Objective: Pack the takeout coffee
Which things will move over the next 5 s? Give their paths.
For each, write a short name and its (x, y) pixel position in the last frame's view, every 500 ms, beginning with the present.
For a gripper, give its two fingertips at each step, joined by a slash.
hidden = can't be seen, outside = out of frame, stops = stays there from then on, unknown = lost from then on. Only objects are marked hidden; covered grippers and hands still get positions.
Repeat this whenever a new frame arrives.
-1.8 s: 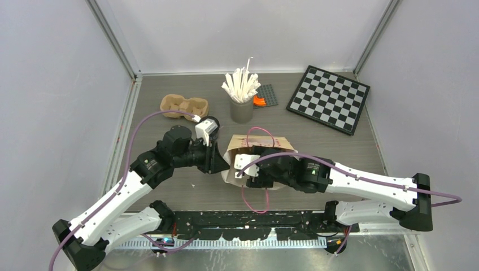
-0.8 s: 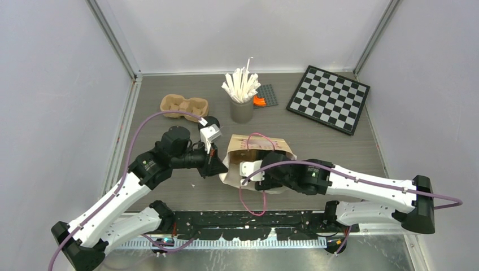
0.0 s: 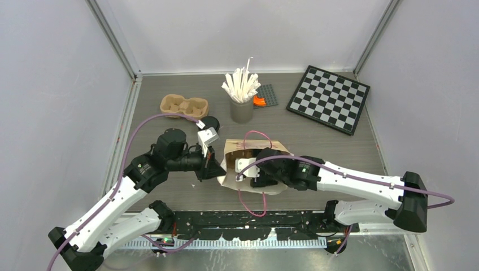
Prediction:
paper bag with pink handles: (254, 165) (255, 165) (255, 165) (255, 166) (256, 167) (257, 167) (258, 165) (260, 165) (262, 165) stops
robot's left gripper: (226, 172)/(226, 172) (225, 174)/(225, 174) (225, 174)/(225, 174) (225, 175)/(225, 175) (225, 177)/(225, 177) (225, 177)/(226, 177) (226, 175)/(226, 176) (227, 174)/(228, 176) (233, 167)/(236, 173) (235, 165)/(236, 167) (236, 167)/(236, 167)
robot's right gripper: (264, 172)/(265, 152) (266, 168)/(267, 148) (269, 170)/(269, 151) (269, 172)/(269, 152) (269, 172)/(269, 153) (270, 171)/(270, 152) (271, 169)/(272, 150) (274, 169)/(275, 149) (276, 170)/(277, 150) stops

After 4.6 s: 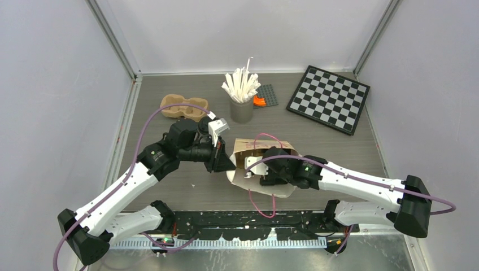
paper bag with pink handles: (263, 166) (265, 165) (266, 165) (267, 164) (268, 163) (266, 164) (265, 162) (264, 160) (263, 159) stops
robot's right gripper: (277, 171)/(278, 150) (278, 172)/(279, 150) (277, 170)/(278, 154) (276, 166)/(277, 160) (276, 163)/(276, 161) (276, 159)/(277, 158) (271, 157)/(271, 156) (270, 154)/(270, 153) (267, 152)/(268, 151) (265, 150)/(265, 150) (266, 148)/(266, 148)

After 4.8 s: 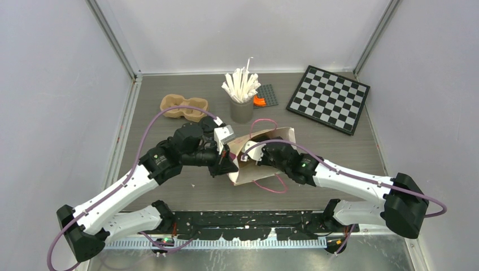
paper bag with pink handles: (262, 156) (263, 156) (266, 155) (270, 150) (268, 144) (265, 139) (264, 139) (260, 141) (257, 143) stops
black lidded coffee cup: hidden hidden hidden (274, 145) (272, 142) (271, 140) (271, 141) (265, 143) stops
robot's left gripper: (238, 169)/(238, 169) (240, 169)/(240, 169) (242, 165)/(243, 165) (246, 160)/(246, 160) (250, 153)/(250, 153) (244, 152)/(245, 151) (244, 150)/(244, 149) (242, 150)/(242, 150) (237, 150)/(242, 148) (204, 133)/(226, 129) (181, 121)/(205, 117)
robot's right gripper: (265, 148)/(265, 148) (266, 148)/(266, 148) (275, 151)/(276, 147) (276, 151)/(279, 144) (279, 141)/(284, 132) (285, 139)/(292, 130) (291, 126)/(306, 118) (290, 120)/(309, 113) (282, 118)/(301, 111) (281, 101)/(304, 95) (285, 106)/(308, 101)

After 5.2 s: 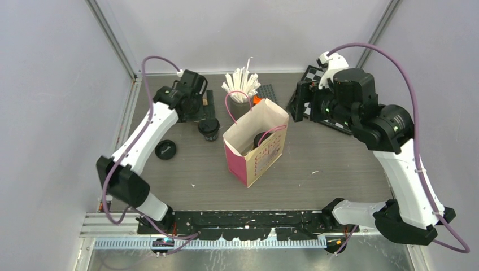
black lidded coffee cup: (210, 130) (210, 130) (210, 130) (210, 130) (209, 130) (207, 134) (208, 154) (209, 176) (210, 183) (209, 181) (200, 172)
robot's left gripper: (188, 120)/(211, 118) (196, 120)/(218, 121) (197, 121)/(218, 123) (198, 120)/(218, 122) (197, 122)/(217, 125) (199, 125)/(216, 127) (193, 146)/(212, 147) (198, 170)/(217, 170) (199, 180)/(219, 179) (198, 179)/(223, 176) (187, 171)/(212, 168)
robot's right gripper: (289, 107)/(313, 103) (296, 108)/(321, 104) (295, 109)/(320, 104) (295, 109)/(320, 104) (297, 109)/(322, 104) (297, 109)/(322, 103) (297, 111)/(322, 105) (299, 115)/(323, 108) (309, 122)/(334, 115) (326, 121)/(354, 120) (313, 124)/(337, 125)

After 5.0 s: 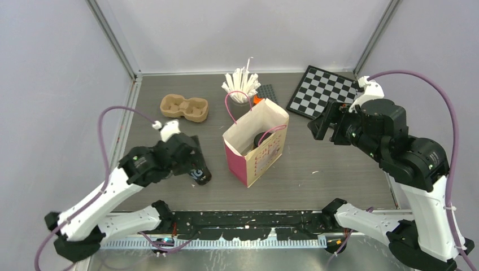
black lidded coffee cup: (198, 171) (198, 170) (198, 170) (199, 171) (200, 173) (198, 173) (190, 170) (182, 167) (158, 171) (166, 175) (177, 178)
robot's left gripper: (178, 167)/(203, 160) (175, 159)/(195, 154) (186, 158)/(204, 158) (190, 158)/(204, 159) (194, 161)/(202, 161) (194, 164)/(205, 164) (198, 164)/(201, 164) (181, 155)/(185, 155) (153, 160)/(158, 160) (166, 164)/(170, 164) (180, 167)/(188, 168)
robot's right gripper: (309, 123)/(333, 125) (308, 126)/(331, 128) (310, 133)/(332, 133) (310, 136)/(333, 136) (310, 136)/(332, 136) (311, 136)/(333, 136) (314, 138)/(336, 138) (314, 140)/(337, 139) (316, 141)/(339, 137) (319, 141)/(343, 136) (320, 141)/(344, 136)

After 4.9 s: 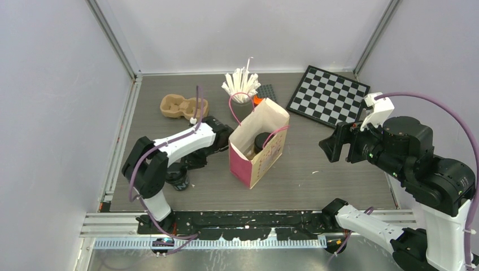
robot's left gripper: (179, 167)/(187, 168) (187, 165)/(198, 165) (182, 142)/(206, 135) (164, 122)/(188, 113) (120, 117)/(139, 112) (106, 128)/(126, 126) (95, 138)/(115, 136) (97, 139)/(118, 137) stops
robot's right gripper: (320, 141)/(344, 136) (319, 142)/(343, 136) (303, 132)/(325, 129) (240, 127)/(261, 119) (183, 146)/(204, 129) (170, 177)/(185, 156) (171, 188)/(183, 168) stops

